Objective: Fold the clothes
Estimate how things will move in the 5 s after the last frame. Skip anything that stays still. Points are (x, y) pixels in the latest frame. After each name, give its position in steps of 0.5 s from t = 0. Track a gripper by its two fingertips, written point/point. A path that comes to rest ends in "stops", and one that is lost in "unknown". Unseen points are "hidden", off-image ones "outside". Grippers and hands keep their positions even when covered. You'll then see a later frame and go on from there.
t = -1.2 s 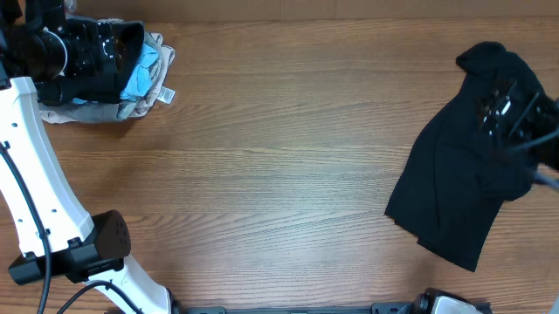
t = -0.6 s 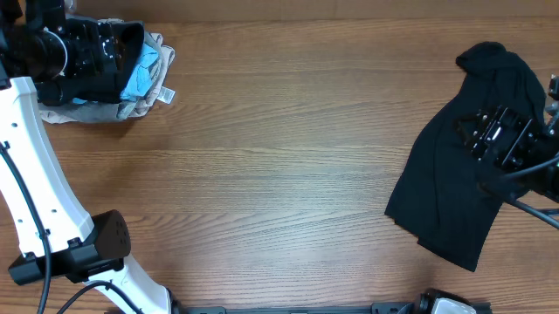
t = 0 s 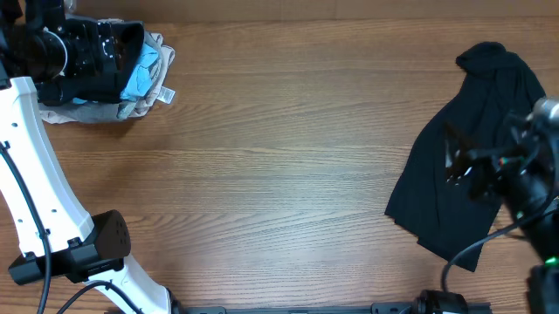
robot's left gripper: (74, 60)/(125, 50) (74, 61)/(125, 50) (74, 61)/(125, 50) (74, 61)/(125, 50) (74, 61)/(125, 50) (76, 70)/(131, 60) (121, 90)/(186, 101) (167, 99)/(216, 109) (168, 146)/(214, 155) (168, 175)/(212, 182) (159, 184)/(203, 186)
robot's right gripper: (442, 124)/(503, 114) (413, 153)/(466, 140) (415, 167)/(464, 162) (411, 176)/(456, 176) stops

